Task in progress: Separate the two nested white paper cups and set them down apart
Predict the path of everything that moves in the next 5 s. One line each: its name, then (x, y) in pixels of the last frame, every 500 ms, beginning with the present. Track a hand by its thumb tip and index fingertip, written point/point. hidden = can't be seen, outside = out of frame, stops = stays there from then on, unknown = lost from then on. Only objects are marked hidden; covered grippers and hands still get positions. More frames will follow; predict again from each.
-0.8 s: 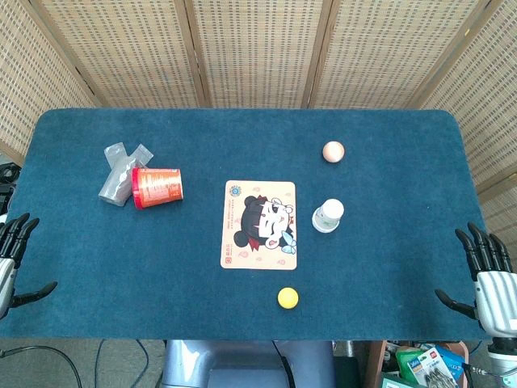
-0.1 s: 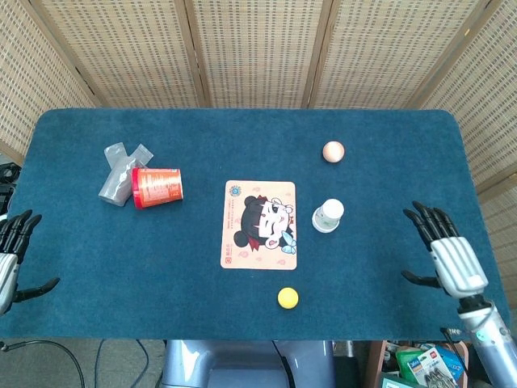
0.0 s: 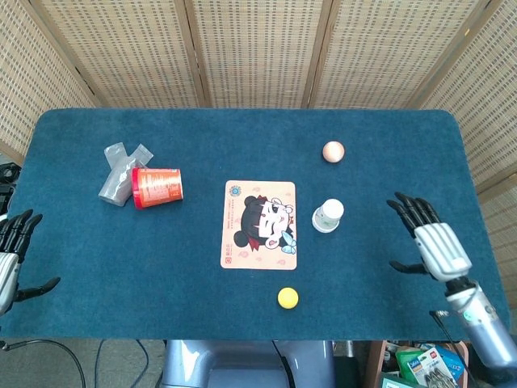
white paper cup with green print: (328, 216) (328, 216) (328, 216) (326, 213) (300, 200) (258, 209) (235, 214) (239, 214) (242, 214) (243, 214) (253, 212)
white paper cup with blue print: (327, 217) (327, 217) (327, 217) (326, 214) (296, 202) (253, 211) (229, 215) (234, 215) (237, 215) (238, 215) (223, 219)
left robot hand: (60, 278)/(42, 215) (57, 272)/(39, 209) (58, 271)/(40, 209) (58, 271)/(41, 209) (76, 257)/(63, 195) (128, 238)/(128, 184) (176, 224)/(183, 186) (203, 218)/(209, 193) (214, 214)/(219, 196) (217, 214)/(221, 202) (206, 213)/(211, 203)
right robot hand: (390, 263)/(387, 201) (340, 233)/(325, 178) (336, 230)/(326, 193) (330, 222)/(326, 197) (308, 209)/(309, 183) (266, 215)/(269, 190) (244, 218)/(247, 195) (249, 218)/(252, 195) (252, 219)/(255, 196) (254, 220)/(257, 197) (263, 218)/(266, 195)

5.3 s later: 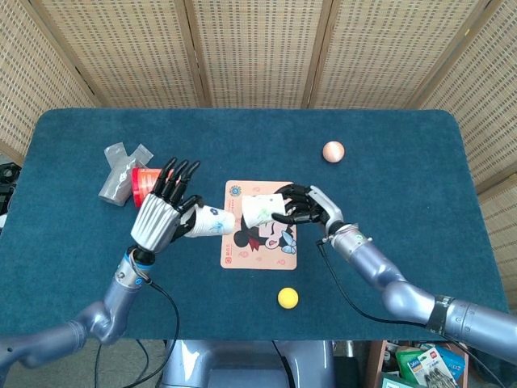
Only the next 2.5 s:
white paper cup with green print: (263, 209) (301, 209) (334, 217) (349, 221) stops
white paper cup with blue print: (208, 221) (180, 225) (167, 233) (174, 229) (177, 222) (177, 222)
left robot hand: (195, 213)/(201, 203) (172, 216)/(179, 205) (167, 222)/(177, 206) (159, 228)/(170, 192) (110, 238)/(106, 179) (60, 251)/(34, 191)
right robot hand: (272, 215)/(275, 193) (310, 217)/(310, 193) (341, 228)/(336, 202) (360, 237)/(348, 199) (388, 253)/(381, 199) (416, 270)/(421, 213)

